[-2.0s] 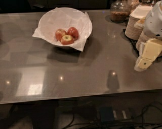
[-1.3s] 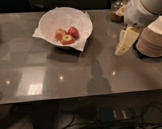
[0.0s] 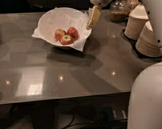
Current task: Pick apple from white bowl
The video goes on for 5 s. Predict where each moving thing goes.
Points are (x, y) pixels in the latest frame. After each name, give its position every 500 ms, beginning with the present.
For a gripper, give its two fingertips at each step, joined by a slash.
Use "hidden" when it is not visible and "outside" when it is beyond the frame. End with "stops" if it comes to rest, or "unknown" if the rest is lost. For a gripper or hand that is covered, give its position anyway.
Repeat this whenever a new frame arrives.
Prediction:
white robot gripper with cream fingers: (88, 28)/(85, 0) (88, 29)/(82, 0) (88, 31)/(76, 1) (87, 33)/(73, 6) (82, 29)/(74, 14) (79, 27)/(75, 20) (80, 30)/(75, 20) (79, 32)/(74, 20) (78, 35)/(74, 23) (81, 37)/(74, 22) (82, 38)/(74, 23)

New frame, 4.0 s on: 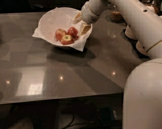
white robot gripper with cream fingers: (78, 35)/(74, 23) (81, 37)/(74, 22) (82, 38)/(74, 23) (80, 38)/(72, 23) (78, 38)/(71, 24) (77, 38)/(70, 24) (76, 39)/(69, 25) (75, 39)/(68, 26) (75, 39)/(68, 27) (74, 38)/(67, 28) (73, 37)/(66, 26)

